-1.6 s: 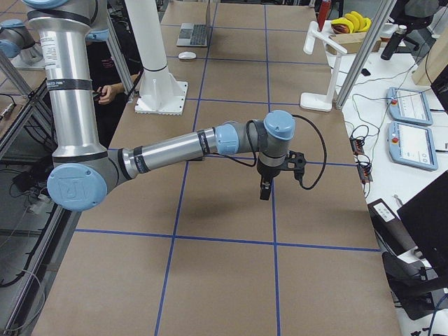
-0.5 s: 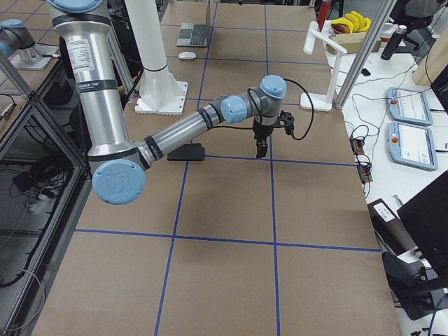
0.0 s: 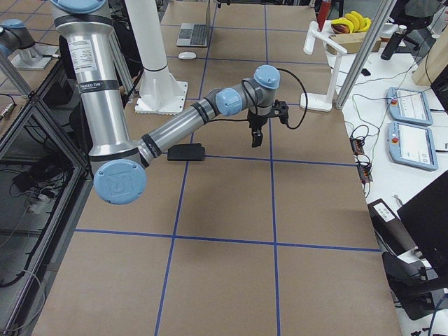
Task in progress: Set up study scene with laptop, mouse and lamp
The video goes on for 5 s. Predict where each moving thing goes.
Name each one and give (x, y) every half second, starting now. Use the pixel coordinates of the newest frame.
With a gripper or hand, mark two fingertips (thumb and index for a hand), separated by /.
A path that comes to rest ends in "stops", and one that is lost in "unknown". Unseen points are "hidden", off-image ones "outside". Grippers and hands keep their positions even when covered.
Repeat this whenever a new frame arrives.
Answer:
robot's left gripper: (226, 4)/(218, 7) (216, 10)/(207, 10) (211, 12)/(201, 10) (210, 12)/(199, 10) (212, 13)/(200, 11) (211, 14)/(202, 13) (211, 15)/(206, 14) (211, 15)/(209, 14) (210, 14)/(209, 14) (211, 12)/(211, 12) (218, 7)/(217, 7)

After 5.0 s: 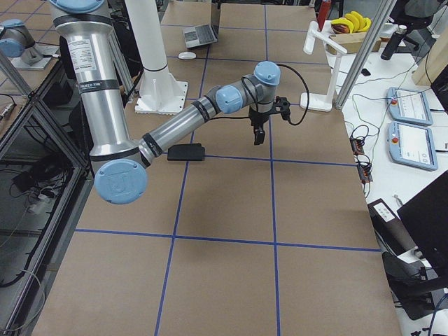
grey open laptop: (203, 33) (215, 36) (228, 40) (240, 44) (243, 52) (247, 60) (252, 67) (254, 70) (257, 73) stops
robot's left gripper: (217, 8)/(216, 7) (230, 11)/(229, 11) (245, 14)/(244, 14) (254, 13)/(253, 13) (256, 28)/(255, 28) (257, 37)/(256, 37) (266, 41)/(265, 41) (272, 46)/(271, 46) (274, 54)/(273, 55) stops
robot's right gripper: (253, 126)/(257, 144) (256, 126)/(259, 143) (257, 129)/(261, 146) (257, 130)/(261, 147) (258, 130)/(262, 147) (257, 133)/(260, 150) (255, 134)/(258, 152) (255, 137)/(258, 154) stops

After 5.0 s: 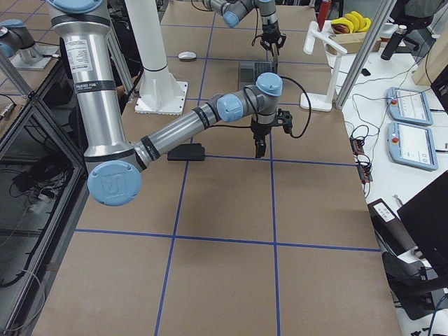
robot's left gripper: (276, 54)/(273, 55) (281, 48)/(266, 52) (268, 45)/(253, 48) (240, 32)/(228, 36) (224, 32)/(221, 38) (213, 38)/(215, 45) stops
robot's right gripper: (255, 139)/(258, 157) (255, 139)/(258, 157) (258, 135)/(260, 152) (242, 120)/(245, 137) (216, 111)/(220, 125) (198, 120)/(201, 135) (188, 133)/(192, 149) (186, 140)/(189, 156) (181, 143)/(184, 159) (180, 145)/(183, 160) (180, 147)/(183, 160)

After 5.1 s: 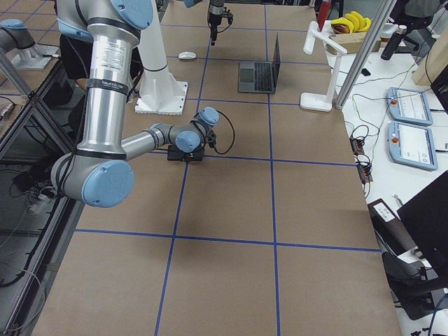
black mouse pad: (186, 152) (186, 152) (186, 151) (187, 150) (200, 143) (213, 135) (235, 115) (256, 95) (266, 84) (261, 92) (253, 113)
robot's left gripper: (211, 37)/(211, 45) (211, 37)/(211, 44) (211, 37)/(211, 44) (210, 36)/(211, 43) (210, 35)/(211, 42) (209, 33)/(210, 40) (207, 29)/(209, 36) stops
robot's right gripper: (180, 148)/(182, 161) (179, 150)/(181, 161) (179, 152)/(181, 159) (181, 155)/(181, 155) (189, 146)/(189, 147) (209, 126)/(209, 127) (235, 100)/(235, 100) (257, 82)/(258, 82) (262, 75)/(262, 75) (257, 70)/(257, 70) (254, 68)/(256, 73)

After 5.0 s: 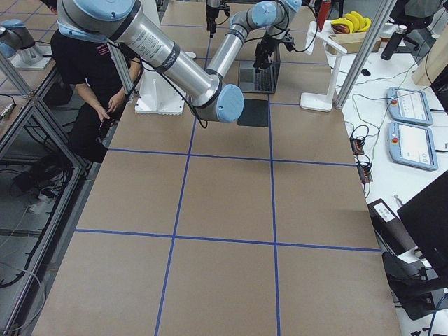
human hand on the left: (109, 118)/(102, 122) (110, 116)/(105, 121) (112, 115)/(107, 119) (115, 112)/(110, 117) (119, 107)/(113, 113) (110, 113)/(108, 117) (114, 113)/(111, 117) (118, 111)/(115, 116) (115, 112)/(114, 116) (113, 112)/(114, 116) (112, 114)/(112, 117)
human hand on the right: (110, 106)/(108, 112) (115, 104)/(113, 110) (120, 103)/(119, 107) (122, 103)/(120, 108) (121, 104)/(117, 111) (118, 104)/(121, 109) outside outside outside (122, 102)/(123, 107) (117, 103)/(122, 108)
robot's left gripper: (207, 30)/(210, 37) (203, 32)/(205, 40) (194, 37)/(195, 45) (191, 42)/(192, 50) (189, 46)/(190, 54) (186, 48)/(186, 56) (186, 50)/(185, 57) stops
robot's right gripper: (254, 68)/(256, 72) (247, 69)/(254, 81) (248, 81)/(256, 93) (247, 87)/(255, 99) stops

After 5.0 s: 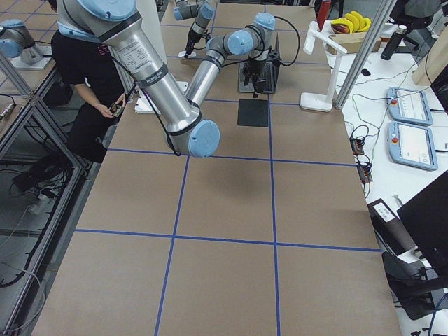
white computer mouse: (187, 54) (195, 57) (204, 60) (216, 67) (229, 74) (240, 83) (247, 91) (250, 94) (253, 96) stops
human hand on the left: (112, 114)/(112, 117) (117, 111)/(116, 115) (121, 108)/(120, 114) (119, 106)/(118, 113) (116, 105)/(115, 113) stops
robot's left gripper: (184, 52)/(184, 57) (190, 52)/(190, 56) (201, 57)/(201, 61) (214, 61)/(213, 65) (228, 70)/(228, 74) (238, 82)/(239, 86) (247, 90)/(246, 96) (249, 93)/(249, 99) (252, 93)/(253, 99) stops
robot's right gripper: (246, 86)/(254, 97) (246, 85)/(254, 97) (247, 86)/(255, 98) (248, 90)/(255, 102) (250, 94)/(257, 106) (253, 98)/(260, 111) (255, 101)/(261, 114) stops

